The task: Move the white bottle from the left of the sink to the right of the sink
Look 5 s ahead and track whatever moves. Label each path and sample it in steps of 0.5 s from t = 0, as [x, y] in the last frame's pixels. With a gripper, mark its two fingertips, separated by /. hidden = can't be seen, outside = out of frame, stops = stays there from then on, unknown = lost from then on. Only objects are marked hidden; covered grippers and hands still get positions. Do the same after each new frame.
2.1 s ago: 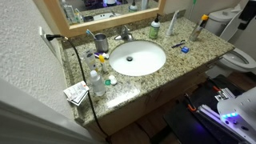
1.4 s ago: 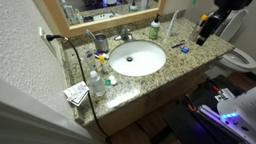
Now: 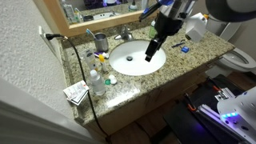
white bottle with yellow cap: [103, 64] [103, 64] [103, 64] [103, 64] [103, 64] [103, 64] [103, 64] [104, 64] [105, 61] [113, 47] [131, 24]
black robot gripper: [147, 61]/[155, 50] [128, 62]/[138, 53] [110, 63]/[123, 55] [99, 62]/[113, 56] [98, 61]/[112, 55] [98, 61]/[110, 57] [98, 63]/[108, 58] [100, 63]/[107, 60] [103, 59]/[108, 56] [110, 45]/[116, 42] [128, 21]/[135, 19]

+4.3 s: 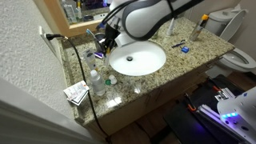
white bottle with yellow cap: [107, 56] [125, 30] [144, 21] [163, 16] [182, 12] [185, 16] [189, 21] [190, 23] [188, 23] [185, 23] [183, 26]
black robot gripper: [105, 54]/[110, 51] [122, 27]/[129, 25] [141, 18]/[148, 16] [160, 13]/[167, 12] [180, 8]/[186, 8] [184, 12]/[190, 13] [188, 16]/[194, 18] [191, 19]/[195, 21] [188, 18]/[193, 20] [185, 18]/[190, 20] [182, 22]/[187, 24]

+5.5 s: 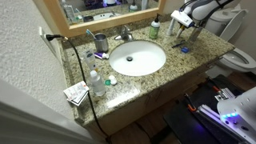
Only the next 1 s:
black robot gripper: [180, 26]/[184, 29] [178, 24]/[185, 28] [177, 21]/[186, 28]

